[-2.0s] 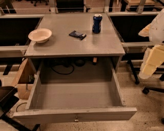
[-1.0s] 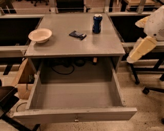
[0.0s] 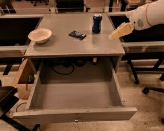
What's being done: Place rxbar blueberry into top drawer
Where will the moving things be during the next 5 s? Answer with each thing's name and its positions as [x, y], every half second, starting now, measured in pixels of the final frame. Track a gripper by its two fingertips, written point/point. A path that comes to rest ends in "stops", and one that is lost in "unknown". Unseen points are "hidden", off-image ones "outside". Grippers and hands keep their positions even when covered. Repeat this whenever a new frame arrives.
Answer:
dark blue snack bar: [78, 35] [78, 35] [78, 35] [78, 35] [78, 35] [78, 35] [78, 35] [78, 35] [78, 35] [80, 33] [82, 30]
robot gripper: [110, 38]/[126, 14] [97, 37]/[110, 18] [84, 37]/[94, 23] [78, 37]/[87, 22] [73, 38]/[82, 23] [73, 39]/[83, 25] [72, 40]/[83, 28] [73, 39]/[81, 29] [73, 37]/[79, 30] [76, 34]/[80, 28] [78, 30]/[82, 25]

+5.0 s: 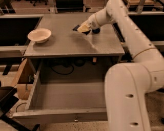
dark blue snack bar: [82, 30] [89, 30] [96, 30] [102, 34] [104, 47] [100, 53] [93, 65] [89, 74] [86, 83] [86, 84] [87, 85]
robot gripper: [78, 30]/[82, 25] [86, 30]/[89, 24] [93, 31]/[95, 23] [99, 36]/[100, 27] [101, 49]/[100, 40] [97, 56]/[98, 46] [91, 68]/[90, 59] [87, 77]/[86, 68] [84, 87]/[83, 78] [84, 88]/[83, 79] [84, 88]/[84, 80]

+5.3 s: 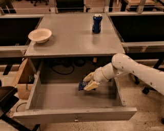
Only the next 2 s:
dark blue snack bar: [87, 86] [87, 89] stops
robot gripper: [85, 89]/[84, 80] [87, 94]/[85, 75] [90, 97]/[89, 70] [101, 98]/[96, 65] [115, 97]/[105, 59]

